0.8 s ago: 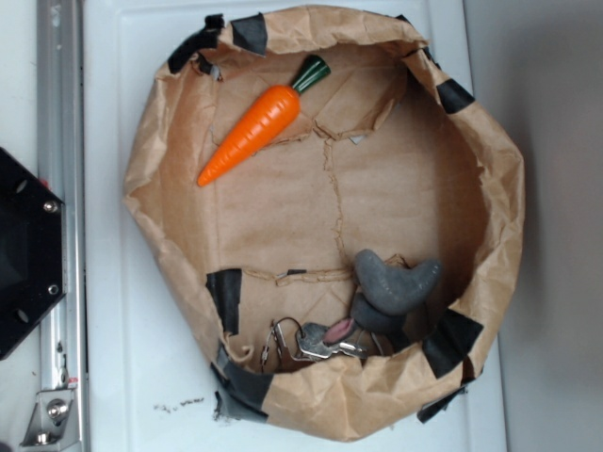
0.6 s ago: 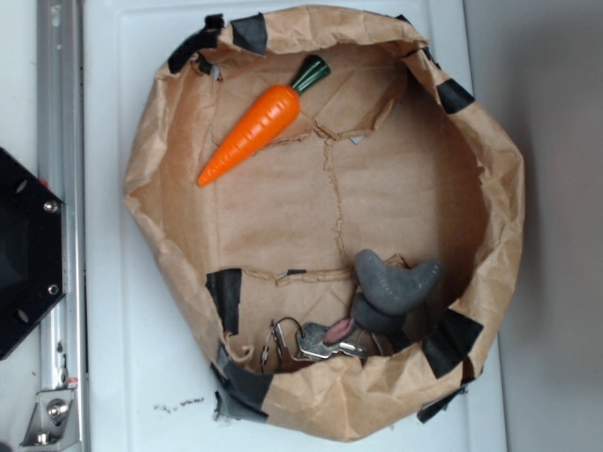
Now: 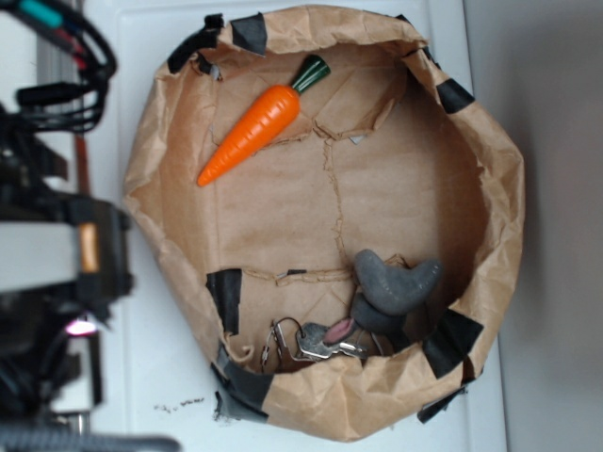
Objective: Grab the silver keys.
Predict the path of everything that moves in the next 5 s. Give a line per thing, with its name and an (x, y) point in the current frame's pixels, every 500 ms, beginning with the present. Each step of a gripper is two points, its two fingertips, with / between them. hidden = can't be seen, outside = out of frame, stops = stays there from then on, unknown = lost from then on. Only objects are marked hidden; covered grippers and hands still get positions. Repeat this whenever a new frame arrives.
robot's right gripper: (76, 203)/(84, 346) (168, 190)/(198, 320) (217, 206)/(291, 298) (251, 176)/(330, 242) (249, 214)/(324, 267) (261, 252)/(327, 307) (211, 265)/(268, 326) (211, 263)/(268, 324) (215, 276)/(275, 333) (243, 303)/(309, 349) (246, 325)/(309, 373)

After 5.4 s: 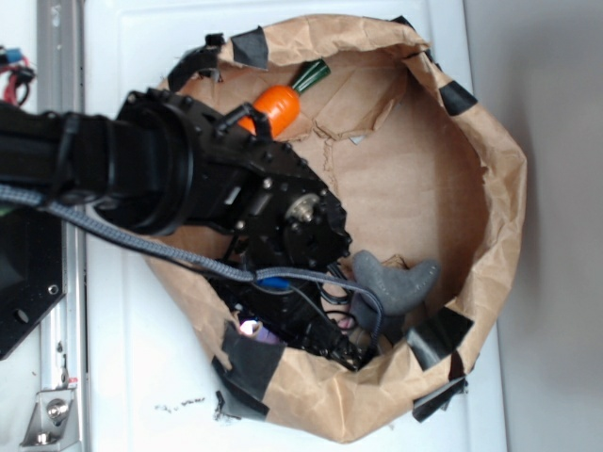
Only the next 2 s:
silver keys: hidden hidden (288, 304) (237, 237) (256, 266)
robot's right gripper: (250, 332)/(306, 372) (257, 338)/(289, 360) (284, 299)/(302, 311) (231, 221)/(249, 236) (277, 229)/(298, 244)

